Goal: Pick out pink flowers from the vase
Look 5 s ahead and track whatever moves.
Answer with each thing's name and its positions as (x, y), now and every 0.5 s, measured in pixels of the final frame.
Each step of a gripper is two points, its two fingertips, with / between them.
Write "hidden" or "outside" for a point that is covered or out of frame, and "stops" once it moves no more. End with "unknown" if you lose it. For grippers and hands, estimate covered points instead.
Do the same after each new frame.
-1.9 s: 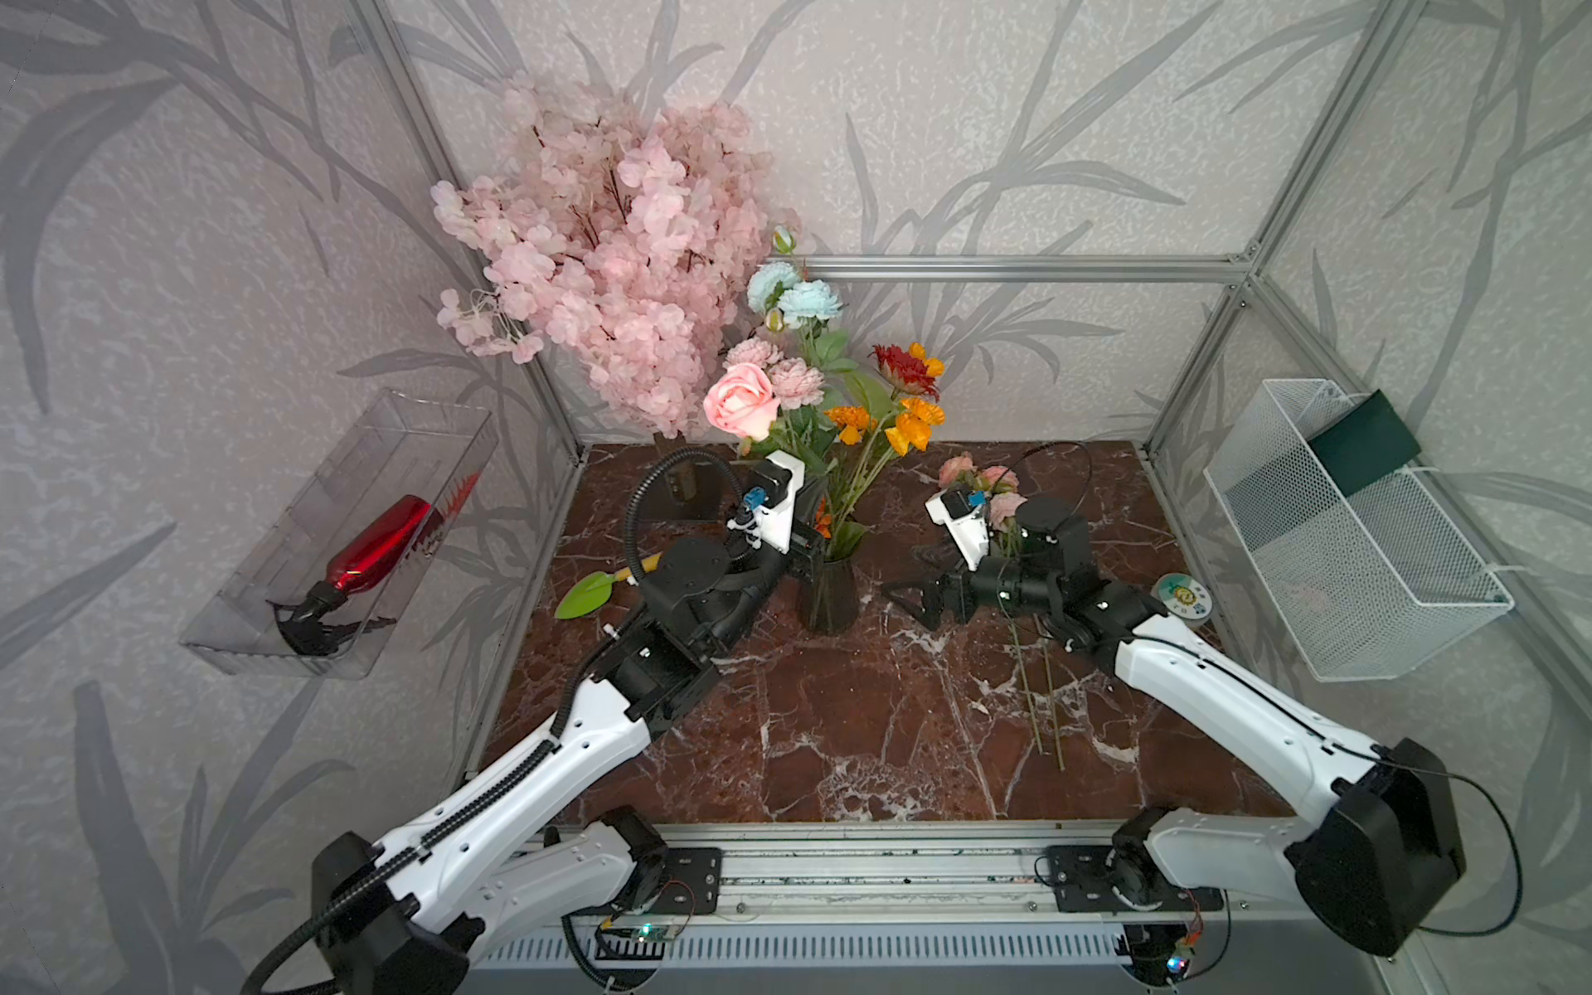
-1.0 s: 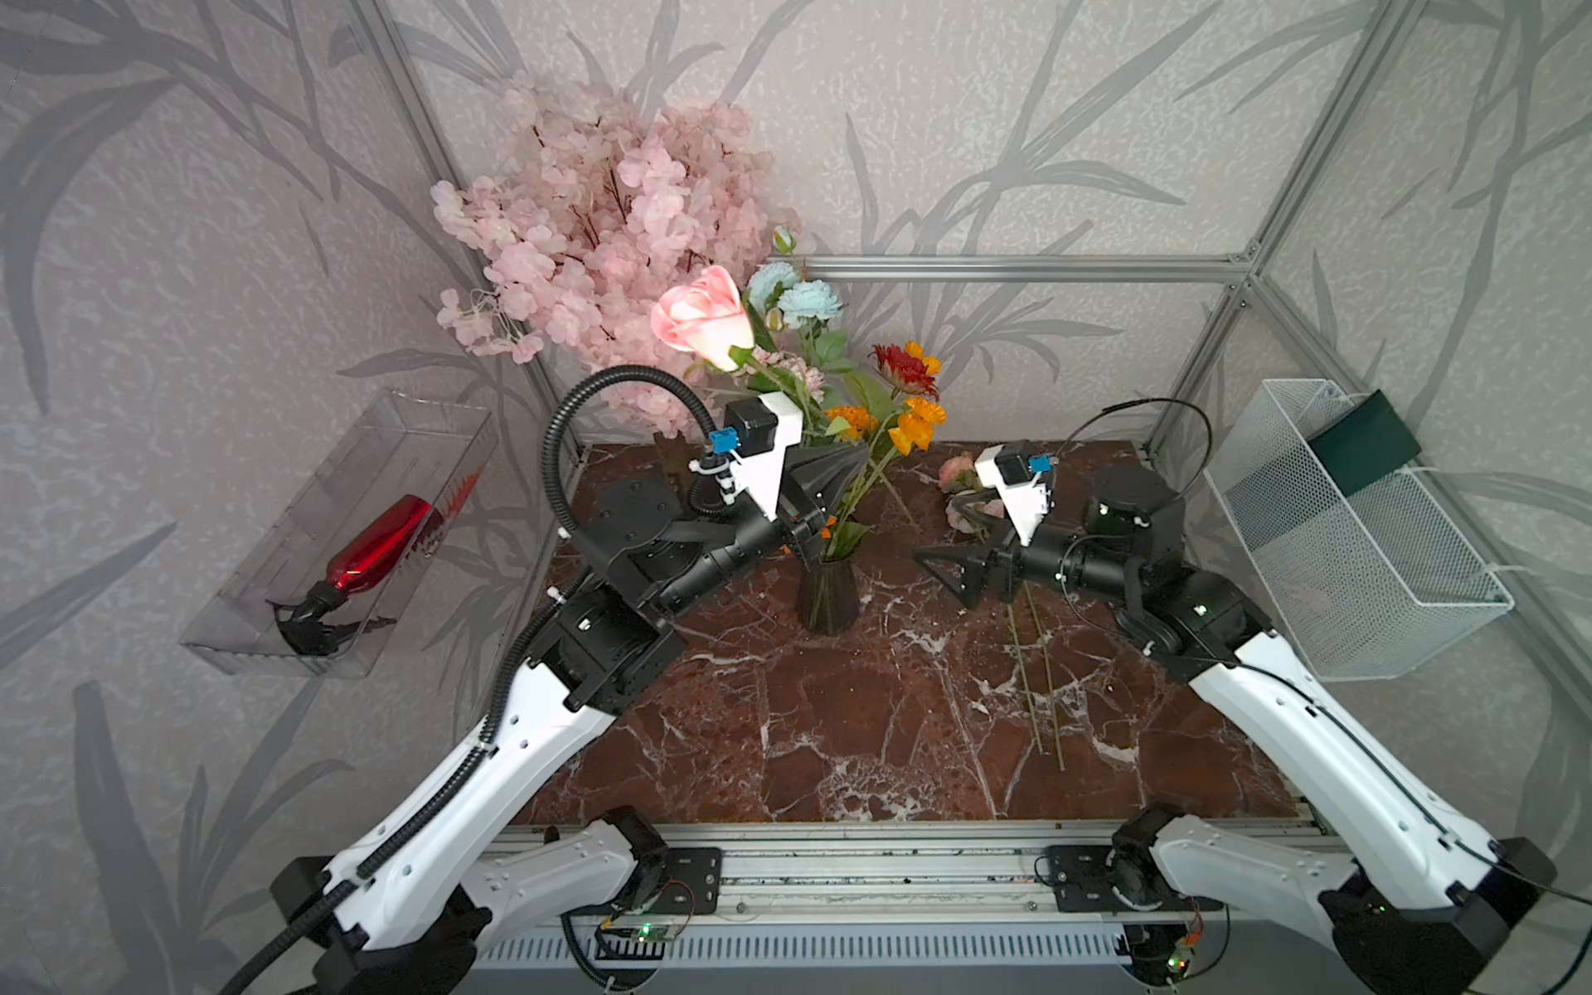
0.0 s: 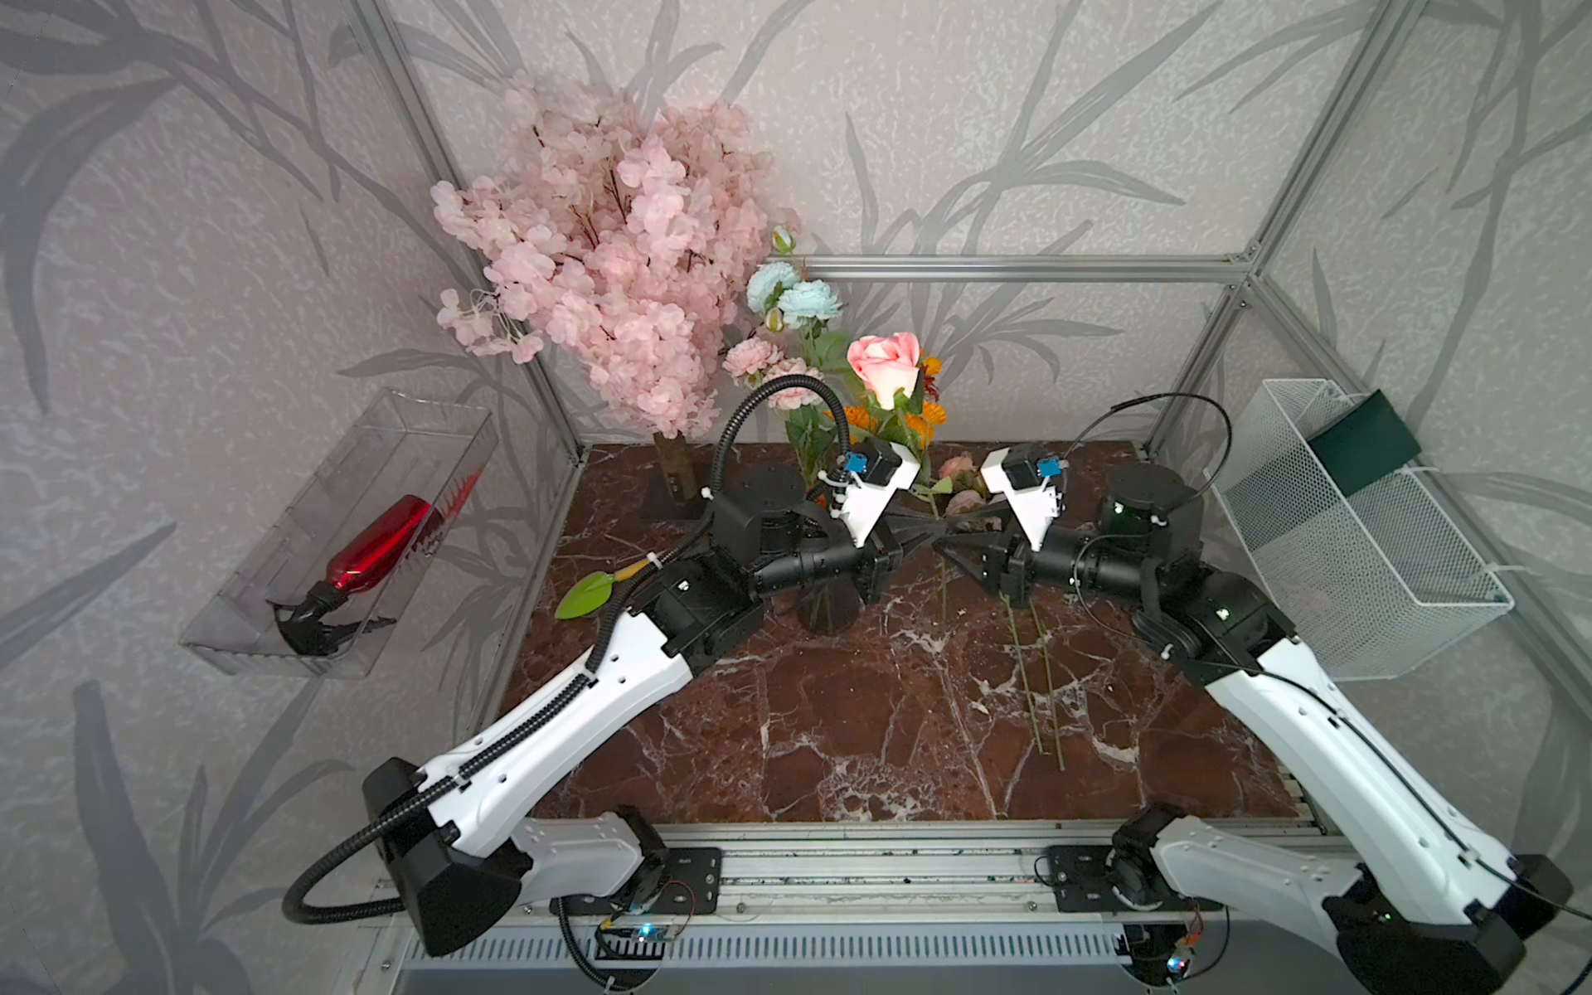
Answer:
pink rose with long stem: (905, 443) (915, 438) (935, 424) (1016, 410) (1097, 422) (1090, 484) (1069, 534) (1055, 555) (1045, 557) (1038, 565) (1036, 572)
left gripper: (943, 522)/(945, 530) (943, 522)/(945, 530) (900, 556)/(922, 580) (888, 575)/(920, 605) (892, 580)/(925, 610) stops
right gripper: (948, 515)/(928, 545) (933, 535)/(928, 542) (945, 522)/(940, 530) (1012, 506)/(1007, 513) (1083, 510)/(1078, 517) (1091, 544)/(1086, 551) (1076, 562)/(1071, 570) (1057, 567)/(1052, 575) (1046, 563)/(1041, 571) (1038, 567)/(1033, 574) (1034, 571)/(1029, 578)

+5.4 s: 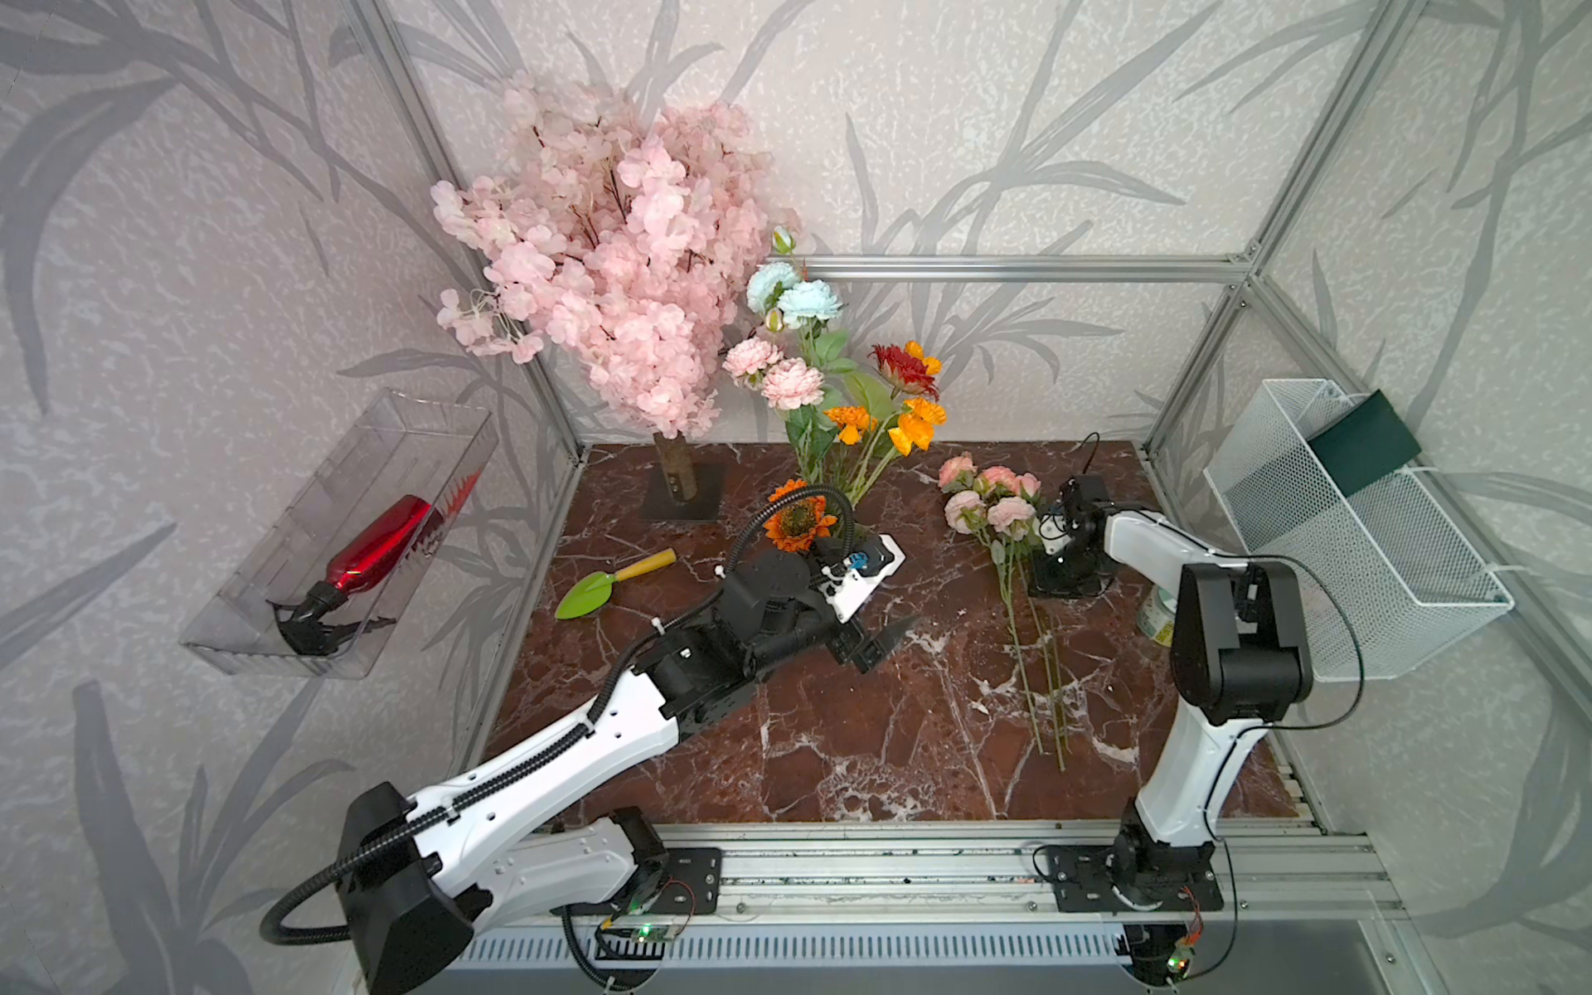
left gripper: (886, 587)/(915, 617) (886, 587)/(915, 617) (886, 587)/(915, 617) (860, 559)/(888, 589) (817, 514)/(842, 543) (774, 468)/(796, 498) (789, 477)/(811, 504) (787, 483)/(810, 506) (738, 469)/(759, 490) (757, 451)/(775, 475) (791, 459)/(805, 486)
right gripper: (1032, 572)/(1027, 580) (1040, 565)/(1022, 585) (1046, 550)/(1027, 571) (1023, 542)/(1003, 565) (978, 546)/(958, 570) (933, 550)/(913, 575) (933, 550)/(913, 575) (929, 549)/(909, 574) (910, 541)/(893, 566) (898, 523)/(881, 548) (895, 520)/(878, 545)

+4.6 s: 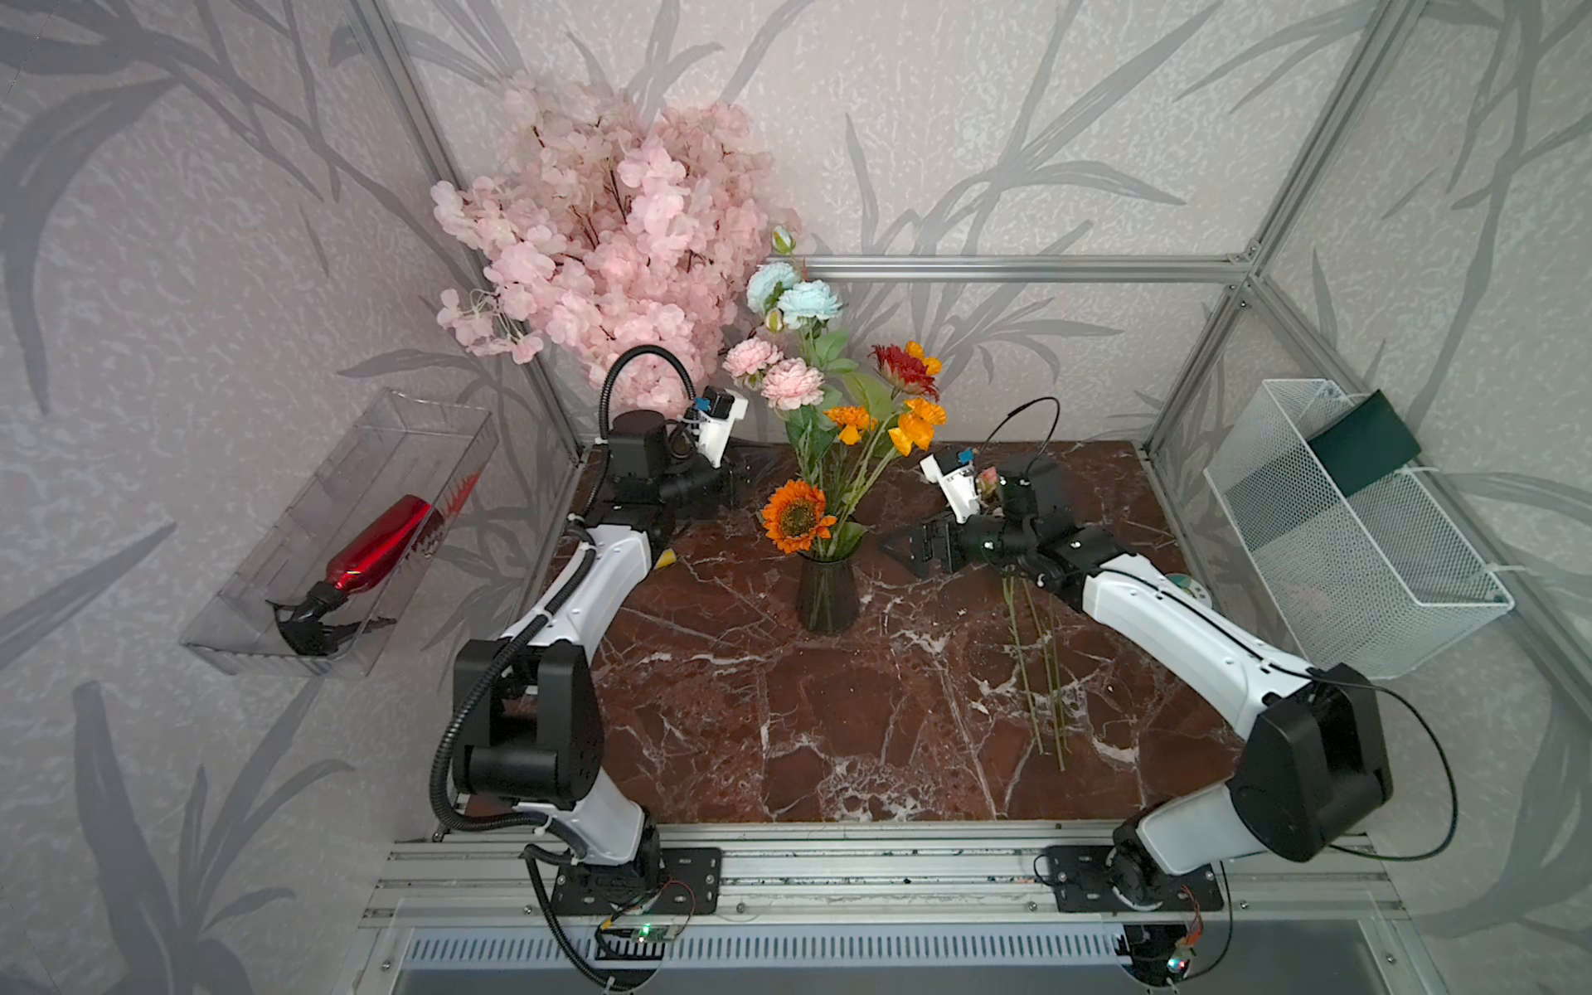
pink peony stem with two blooms: (799, 423) (810, 425) (811, 423) (811, 423) (815, 421) (816, 420) (814, 406) (810, 370) (805, 329) (800, 291) (826, 296)
left gripper: (761, 448)/(779, 473) (798, 462)/(811, 489) (806, 472)/(813, 499) (806, 475)/(816, 500) (814, 479)/(822, 500) (820, 486)/(823, 496) (819, 478)/(821, 485) (817, 443)/(820, 451) (816, 404)/(819, 411) (826, 373)/(828, 381) (852, 394)/(855, 401)
right gripper: (895, 520)/(878, 545) (895, 520)/(878, 545) (900, 522)/(883, 547) (905, 525)/(885, 550) (907, 525)/(888, 550) (908, 525)/(888, 550) (908, 527)/(888, 552) (907, 514)/(887, 541) (906, 497)/(886, 526) (913, 457)/(886, 493) (903, 422)/(880, 465)

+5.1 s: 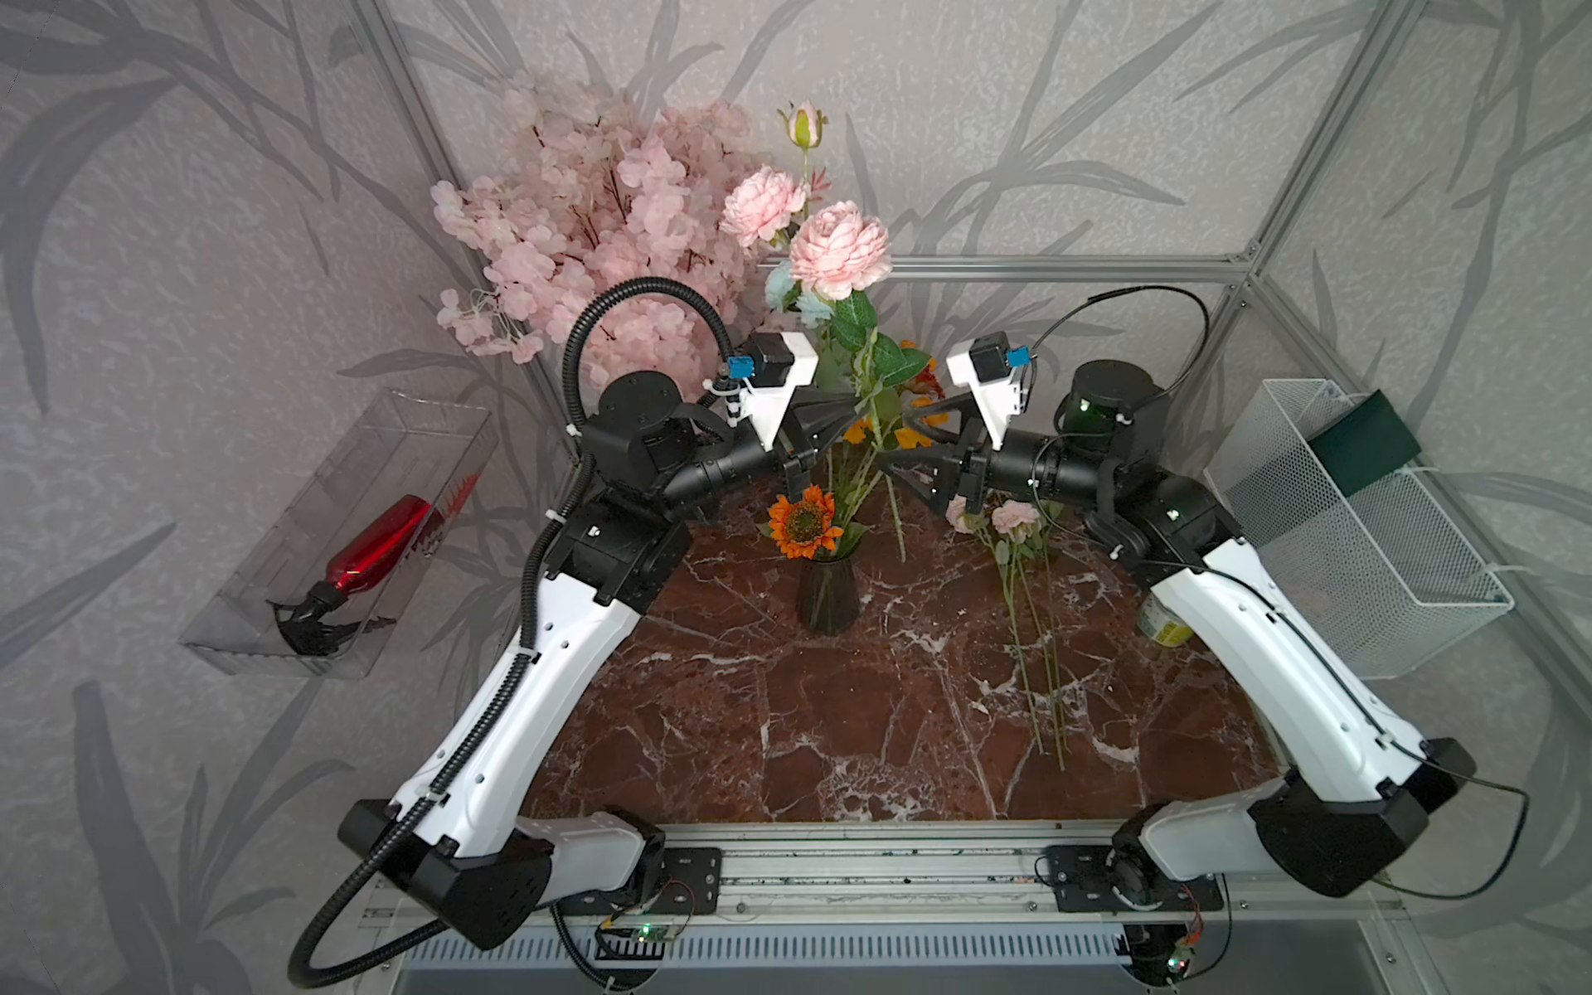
pink peony stem with two blooms: (833, 298) (828, 336) (844, 342) (877, 353) (1074, 362) (1067, 498) (1039, 530) (1031, 534) (1041, 535) (1032, 541) (1021, 540)
left gripper: (858, 400)/(861, 408) (861, 438)/(863, 445) (859, 477)/(873, 505) (863, 545)/(888, 570) (891, 583)/(919, 613) (903, 595)/(928, 627) (897, 603)/(922, 635) (885, 611)/(910, 643) stops
right gripper: (900, 415)/(878, 460) (868, 438)/(861, 463) (882, 459)/(879, 467) (916, 465)/(911, 472) (1068, 466)/(1063, 474) (1077, 557)/(1072, 565) (1049, 577)/(1044, 584) (1034, 573)/(1029, 580) (1041, 572)/(1036, 580) (1030, 572)/(1022, 583) (1022, 564)/(1008, 583)

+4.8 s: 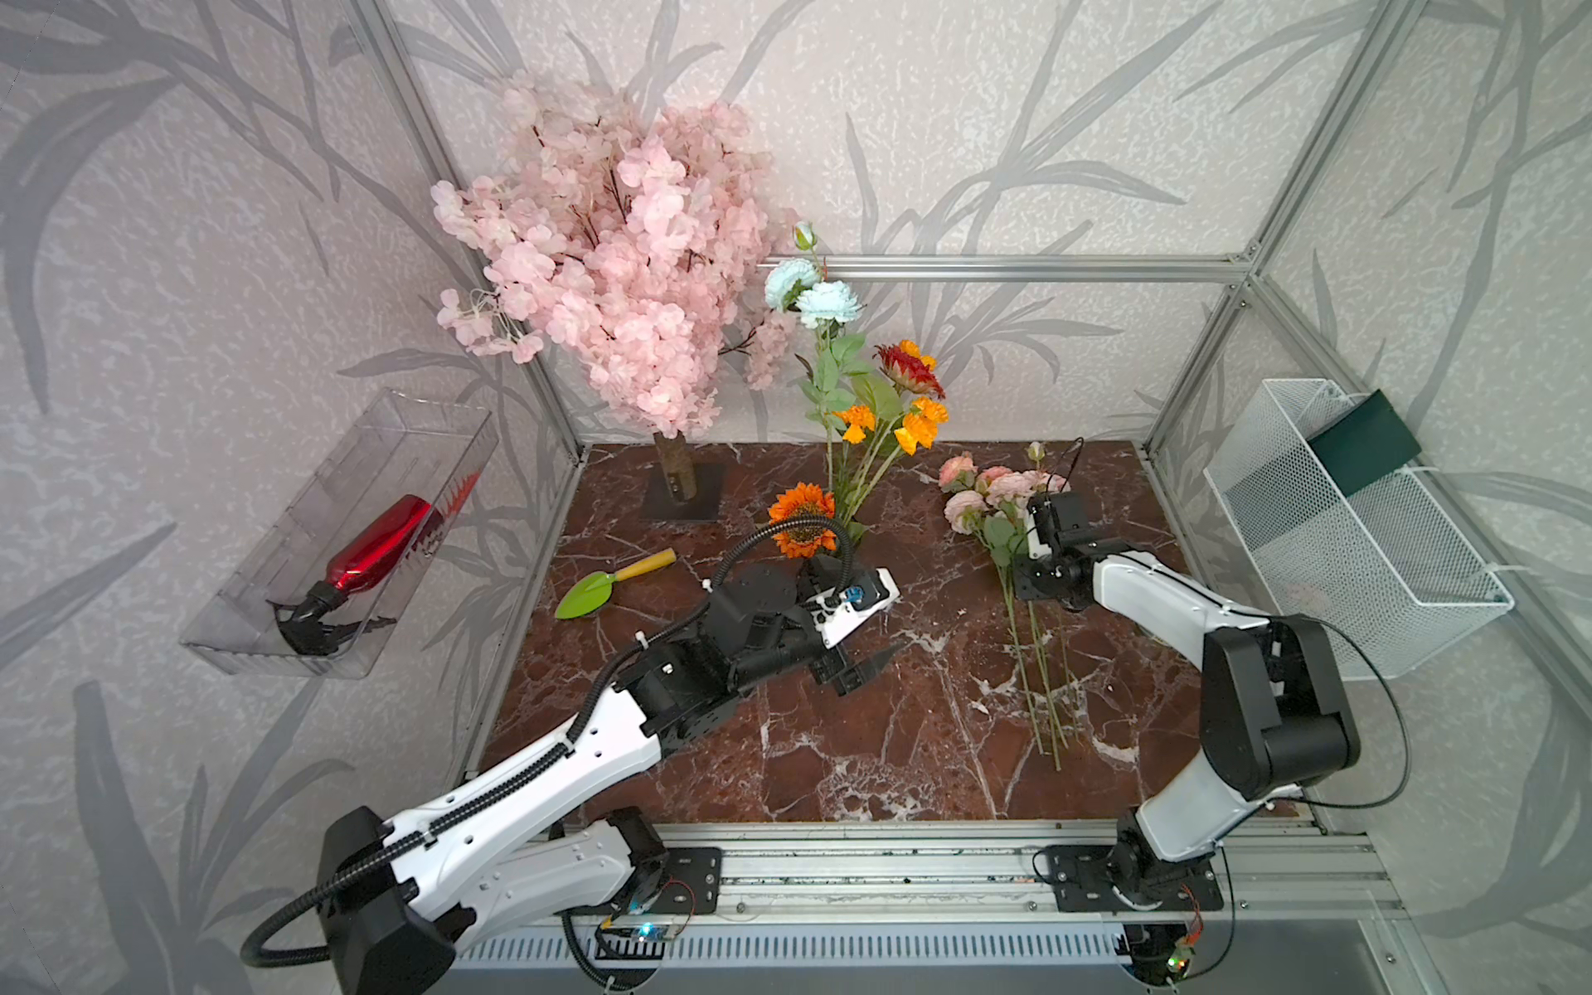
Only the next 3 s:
left gripper: (878, 612)/(903, 644) (876, 612)/(901, 644) (809, 596)/(836, 620) (732, 577)/(761, 591) (687, 579)/(718, 587) (677, 597)/(707, 604) (682, 592)/(711, 599)
right gripper: (1022, 567)/(1010, 585) (1022, 558)/(1005, 580) (1039, 567)/(1021, 589) (1059, 578)/(1040, 600) (1058, 598)/(1040, 621) (1030, 608)/(1015, 631) (1027, 592)/(1012, 614)

